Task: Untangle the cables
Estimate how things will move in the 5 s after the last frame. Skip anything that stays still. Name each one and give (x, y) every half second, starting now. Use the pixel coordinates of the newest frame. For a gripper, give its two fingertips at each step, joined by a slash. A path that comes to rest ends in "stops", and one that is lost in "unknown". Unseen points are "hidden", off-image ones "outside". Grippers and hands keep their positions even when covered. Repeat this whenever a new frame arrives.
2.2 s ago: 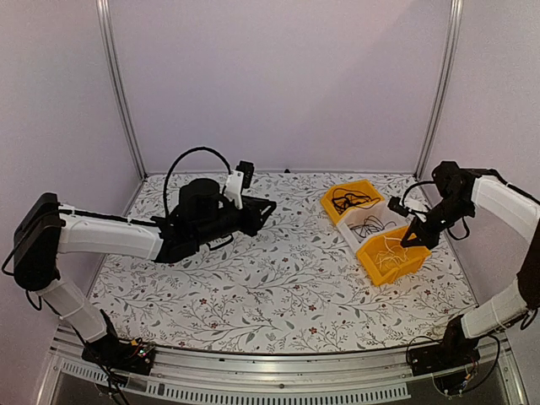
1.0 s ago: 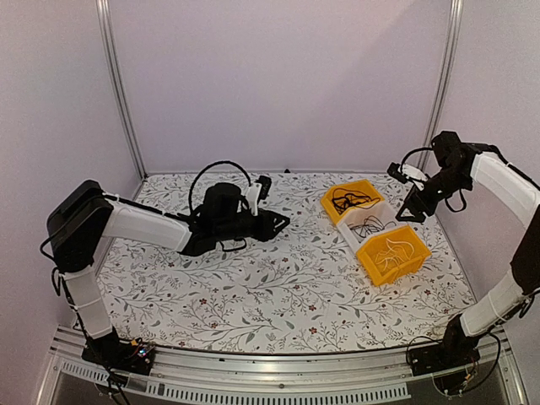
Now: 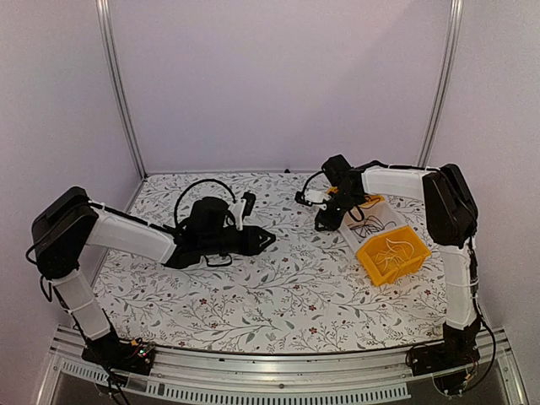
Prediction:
white cable: (302, 235) (301, 230) (301, 227) (300, 201) (293, 213) (288, 238) (289, 246) (290, 248) stops
robot's left gripper: (267, 238)/(274, 238) (277, 232)/(286, 233) (288, 224)/(298, 225) (277, 221)/(284, 220) (252, 228)/(256, 227) (246, 235)/(253, 236) (271, 247)/(277, 251) (281, 252)/(283, 253) (277, 252)/(278, 252) stops
robot's right gripper: (317, 229)/(321, 220) (309, 218)/(309, 218) (298, 220)/(298, 220) (299, 205)/(299, 205) (308, 204)/(308, 204) (299, 237)/(299, 237) (297, 241)/(297, 241) (297, 241)/(297, 241) (311, 247)/(316, 237) (293, 247)/(298, 237) (285, 253)/(286, 250)

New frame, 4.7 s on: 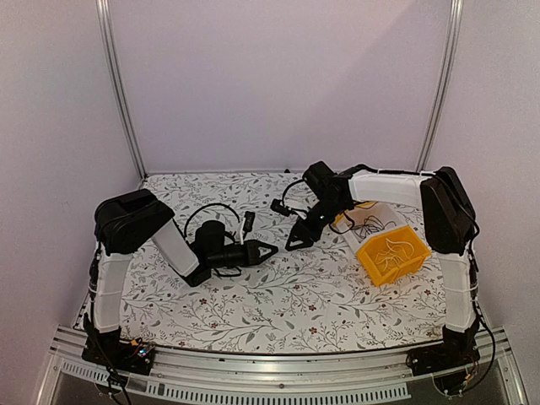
white cable: (289, 250) (288, 251) (310, 216) (338, 203) (357, 215) (378, 225) (381, 245) (384, 248) (387, 252) (389, 256) (390, 260)
robot's left gripper: (276, 250)/(276, 250) (276, 251)/(276, 251) (255, 254)/(255, 254) (252, 236)/(253, 236) (312, 207)/(312, 207) (346, 202)/(346, 202) (353, 226)/(353, 226) (358, 226)/(359, 226) (358, 227)/(360, 228) (320, 252)/(326, 254) (314, 241)/(320, 243)
robot's right gripper: (287, 249)/(292, 241) (286, 253)/(286, 253) (376, 156)/(376, 156) (425, 166)/(425, 165) (419, 221)/(420, 221) (407, 243)/(409, 241) (409, 221)/(417, 212) (374, 236)/(379, 227) (371, 232)/(371, 232) (392, 250)/(393, 249) (392, 254)/(393, 253)

